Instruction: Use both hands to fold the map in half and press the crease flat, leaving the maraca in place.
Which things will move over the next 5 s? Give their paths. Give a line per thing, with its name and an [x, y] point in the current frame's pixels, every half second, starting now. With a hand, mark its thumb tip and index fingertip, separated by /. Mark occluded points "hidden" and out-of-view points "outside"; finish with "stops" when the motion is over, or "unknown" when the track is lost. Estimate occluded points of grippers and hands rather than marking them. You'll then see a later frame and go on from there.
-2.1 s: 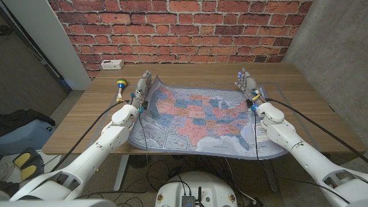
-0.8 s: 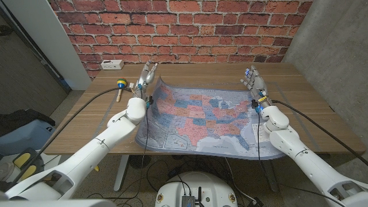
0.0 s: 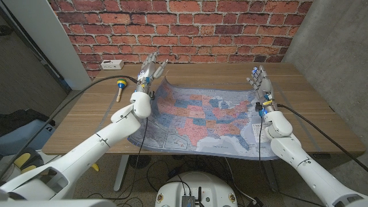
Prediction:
left robot hand: [167, 60]/[157, 52] [170, 63]/[159, 53] [174, 70]/[164, 59] [181, 75]/[174, 65] [187, 81]/[183, 71] [193, 84]/[191, 73] [199, 88]/[199, 76] [201, 91]/[203, 78] [199, 93]/[200, 81] [191, 95]/[191, 83] [182, 97]/[181, 87]
right robot hand: [247, 79]/[254, 68] [252, 81]/[258, 70] [254, 82]/[260, 71] [254, 82]/[260, 72] [254, 83]/[261, 73] [254, 83]/[261, 73] [253, 84]/[260, 74] [253, 84]/[260, 74] [254, 84]/[262, 74] [256, 83]/[263, 73] [261, 84]/[267, 73]

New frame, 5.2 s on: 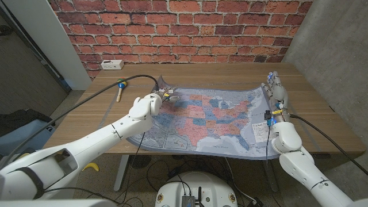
laminated US map: [205, 120] [201, 119] [198, 118] [198, 117] [197, 117] [197, 117] [197, 116] [199, 115] [204, 109] [208, 104] [209, 103]
left robot hand: [179, 98]/[177, 88] [175, 98]/[172, 89] [171, 99]/[169, 89] [171, 99]/[169, 89] [172, 98]/[170, 89] [172, 98]/[170, 89] [172, 98]/[170, 88] [172, 96]/[169, 87] [170, 96]/[166, 87] [167, 98]/[163, 88] [168, 101]/[163, 91]
right robot hand: [263, 84]/[269, 74] [269, 79]/[271, 73] [271, 76]/[271, 73] [262, 79]/[265, 78] [260, 91]/[263, 90] [252, 98]/[255, 95] [252, 102]/[252, 97] [253, 101]/[252, 96] [254, 98]/[256, 92] [257, 93]/[260, 86] [256, 88]/[259, 81]

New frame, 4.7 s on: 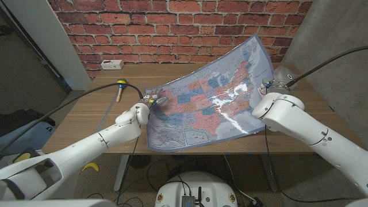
laminated US map: [209, 103] [209, 104] [208, 108] [207, 108] [205, 109] [198, 110] [193, 110] [188, 110] stops
right robot hand: [259, 90]/[262, 83] [254, 87]/[257, 80] [241, 83]/[244, 79] [234, 80]/[237, 78] [229, 83]/[232, 83] [212, 86]/[217, 87] [199, 84]/[205, 86] [189, 84]/[195, 87] [181, 88]/[187, 91] [177, 88]/[181, 96] [176, 84]/[175, 100]

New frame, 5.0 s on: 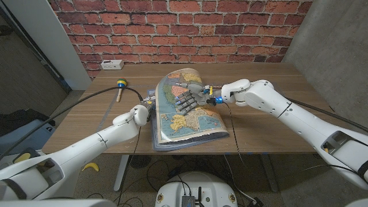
laminated US map: [186, 109] [186, 110] [186, 110] [188, 106] [189, 108] [188, 108] [188, 109] [189, 111] [191, 113] [195, 117] [195, 117]
left robot hand: [163, 98]/[159, 90] [159, 93]/[156, 85] [158, 85]/[155, 80] [155, 79]/[152, 78] [154, 71]/[152, 72] [155, 74]/[151, 70] [158, 77]/[155, 71] [163, 85]/[159, 79] [168, 95]/[163, 90] [168, 94]/[164, 91] [169, 91]/[166, 89]
right robot hand: [176, 84]/[175, 100] [178, 88]/[179, 103] [180, 92]/[182, 104] [182, 93]/[186, 105] [182, 95]/[186, 106] [179, 101]/[183, 113] [177, 106]/[181, 119] [177, 108]/[181, 122] [178, 108]/[182, 122] [178, 103]/[180, 118] [181, 94]/[179, 100]

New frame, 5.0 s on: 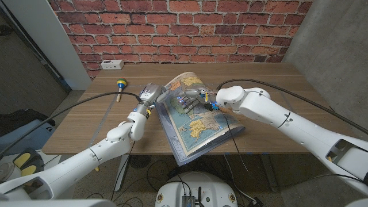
left robot hand: [169, 91]/[166, 89] [169, 93]/[167, 89] [168, 95]/[167, 90] [168, 95]/[167, 90] [168, 95]/[166, 90] [168, 94]/[166, 89] [168, 92]/[166, 82] [169, 97]/[167, 89] [170, 102]/[168, 98] stops
right robot hand: [181, 94]/[179, 100] [186, 81]/[182, 81] [191, 72]/[189, 67] [197, 71]/[197, 67] [199, 76]/[199, 73] [195, 85]/[197, 82] [193, 92]/[195, 89] [192, 95]/[193, 92] [191, 96]/[192, 92] [191, 92]/[192, 87] [192, 88]/[194, 83]

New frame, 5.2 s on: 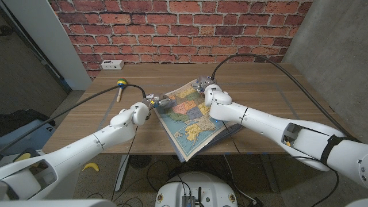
right robot hand: [193, 87]/[195, 82] [194, 90]/[196, 86] [195, 93]/[197, 89] [197, 93]/[199, 89] [200, 93]/[202, 89] [202, 95]/[204, 91] [204, 98]/[206, 94] [205, 96]/[207, 94] [209, 93]/[210, 94] [214, 92]/[216, 102] [216, 101]/[217, 109]

